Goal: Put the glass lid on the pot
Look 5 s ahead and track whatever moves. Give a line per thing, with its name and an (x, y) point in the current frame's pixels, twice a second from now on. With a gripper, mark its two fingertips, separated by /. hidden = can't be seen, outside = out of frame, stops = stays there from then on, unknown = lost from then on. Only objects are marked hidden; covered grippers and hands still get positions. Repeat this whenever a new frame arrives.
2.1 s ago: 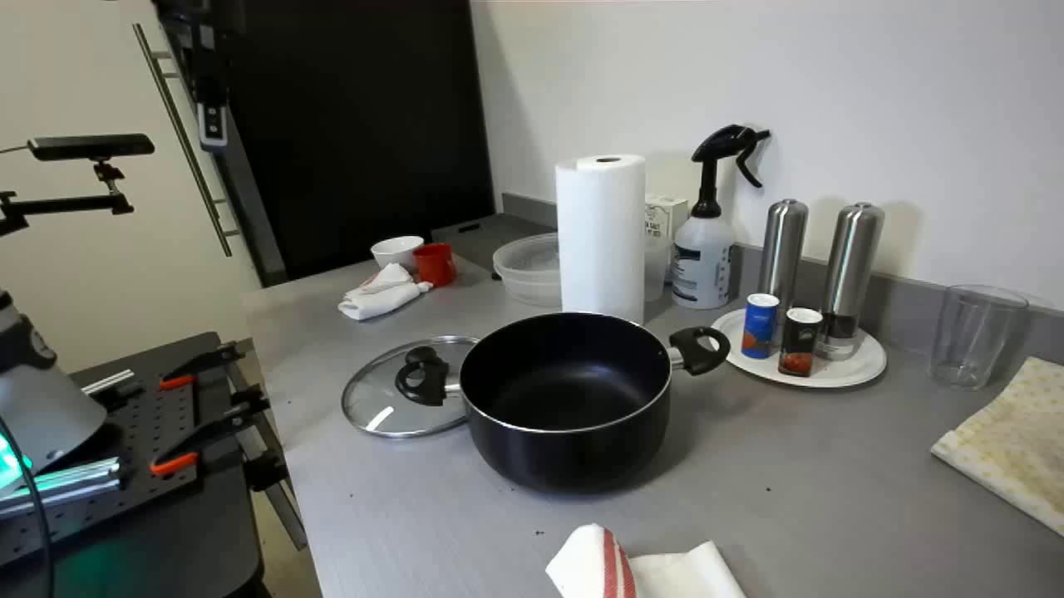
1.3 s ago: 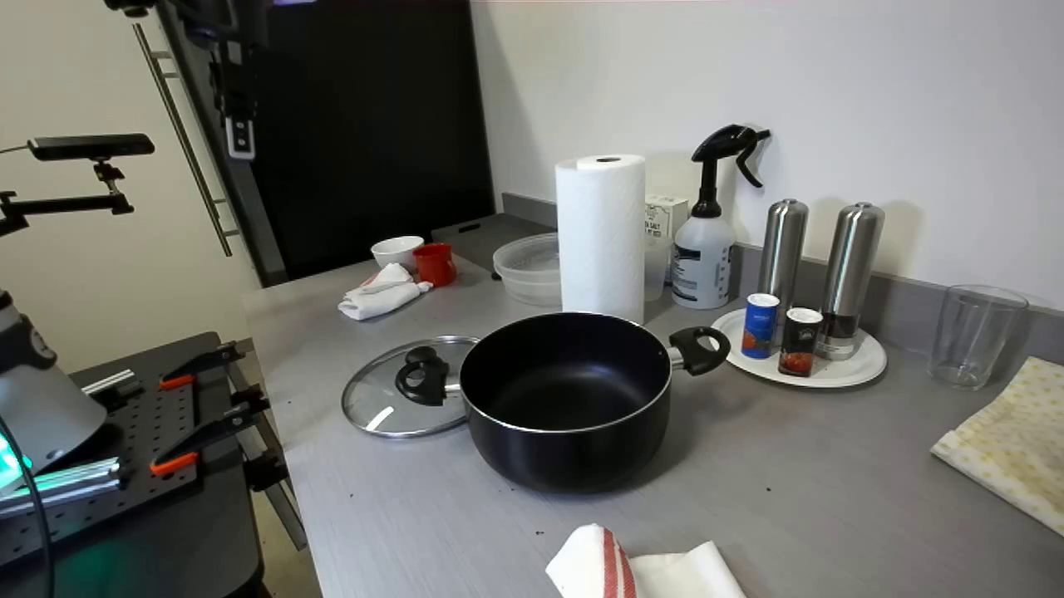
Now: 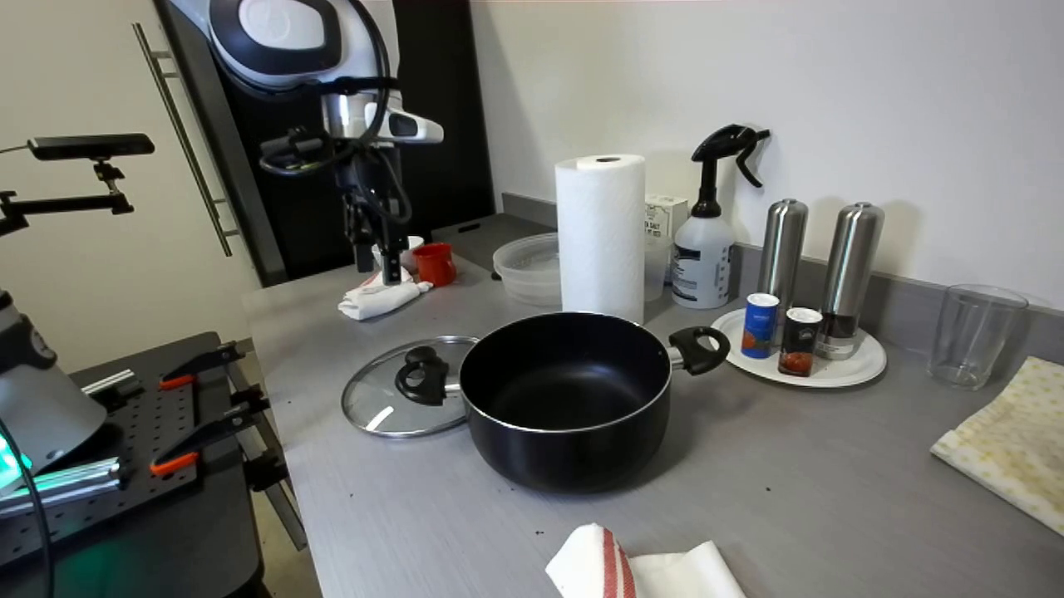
gripper: (395, 285)/(369, 274) (426, 305)/(398, 293) (438, 321)/(410, 305) (448, 341)/(420, 323) (450, 360)/(422, 341) (445, 371)/(418, 351) (442, 367)/(427, 356) (442, 366)/(428, 356) (442, 368)/(420, 351) (440, 369)/(415, 350) (437, 366)/(422, 355)

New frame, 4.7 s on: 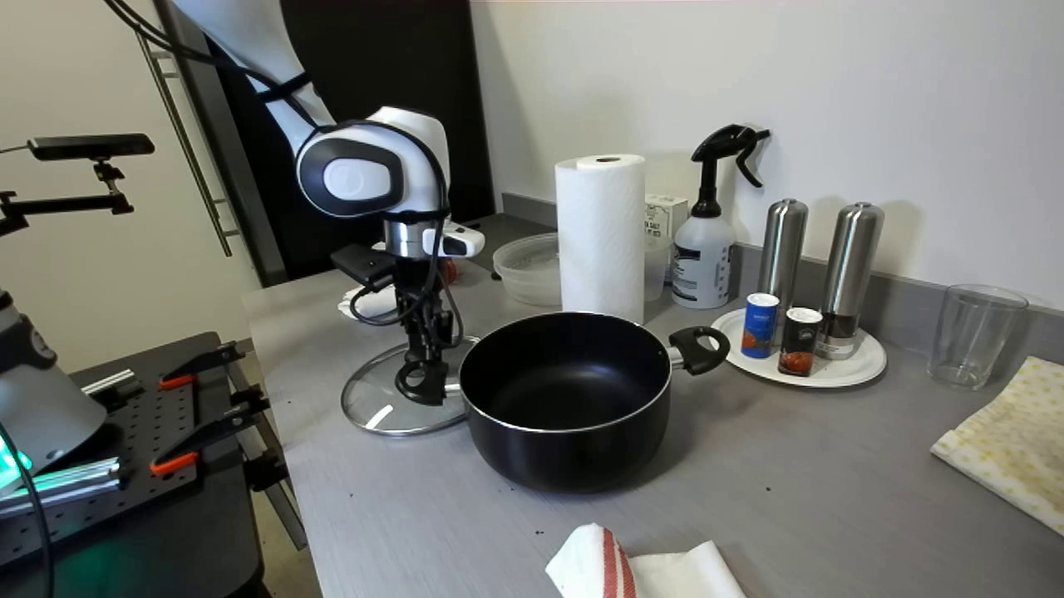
glass lid with black knob: (419, 384) (419, 381) (421, 348) (428, 309) (439, 262) (455, 229) (488, 228) (530, 248) (558, 290) (573, 320) (571, 337)
gripper: (437, 370)/(419, 355) (437, 366)/(422, 355) (434, 346)/(419, 337) (435, 285)/(417, 280) (444, 233)/(426, 231) (463, 202)/(444, 201) (499, 195)/(478, 193) (551, 217)/(527, 213) (584, 268)/(560, 259) (591, 300)/(568, 287) (589, 316)/(566, 301)

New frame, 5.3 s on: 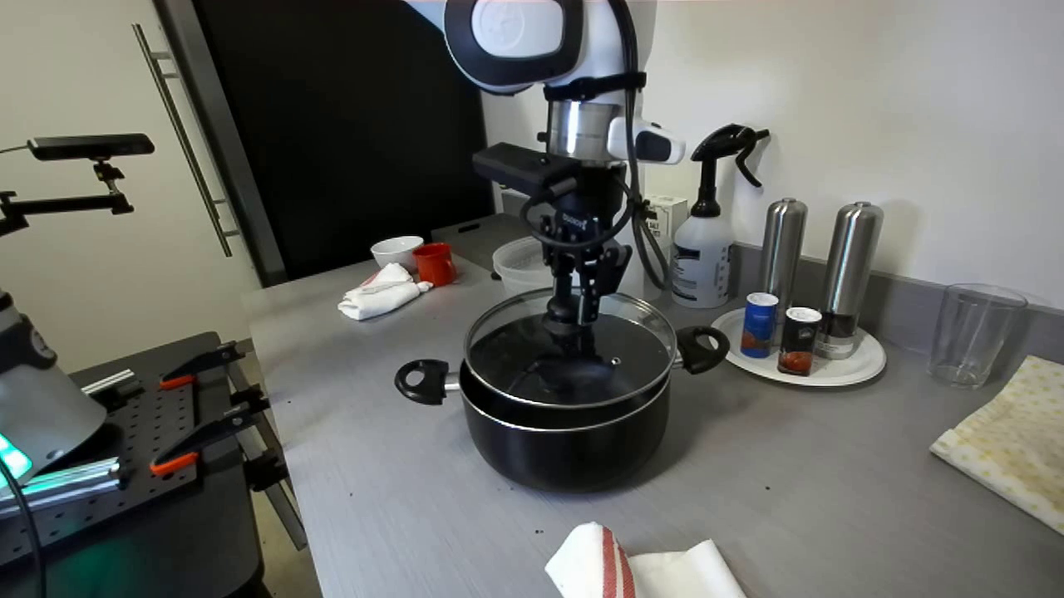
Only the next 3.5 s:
glass lid with black knob: (570, 346) (571, 350) (572, 356) (572, 360) stops
gripper: (587, 326)/(564, 310) (585, 331)/(563, 314) (587, 336)/(565, 318) (587, 339)/(565, 321) (587, 340)/(565, 322) (587, 340)/(565, 322) (596, 343)/(561, 315) (603, 341)/(560, 307)

